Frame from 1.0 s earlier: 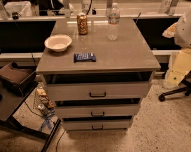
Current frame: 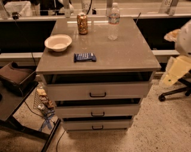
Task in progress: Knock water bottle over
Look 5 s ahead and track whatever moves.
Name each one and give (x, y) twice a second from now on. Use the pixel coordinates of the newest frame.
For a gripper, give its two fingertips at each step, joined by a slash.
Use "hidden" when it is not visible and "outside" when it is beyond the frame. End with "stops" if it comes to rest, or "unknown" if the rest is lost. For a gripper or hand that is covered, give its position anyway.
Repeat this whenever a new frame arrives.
robot gripper: (163, 85)/(165, 37) (156, 72)/(170, 30) (150, 58)/(175, 23) (148, 52)/(176, 19) (144, 50)/(171, 18) (137, 39)/(157, 14) (128, 31)/(142, 12) (120, 27)/(133, 12) (112, 26)/(123, 13) (108, 25)/(117, 14) (108, 23)/(114, 15)

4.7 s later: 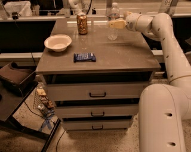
clear plastic water bottle: (114, 22) (114, 22) (114, 21) (114, 20) (120, 21) (130, 23) (133, 28) (131, 35) (123, 43) stops
robot gripper: (107, 24)/(116, 14) (108, 22)/(113, 16) (108, 21)/(112, 16) (108, 20)/(111, 15) (113, 21)/(116, 16) (122, 24)/(124, 19) (125, 30)/(127, 25) (123, 38)/(125, 32) (117, 48)/(118, 42) (117, 48)/(118, 41) (116, 48)/(117, 40)

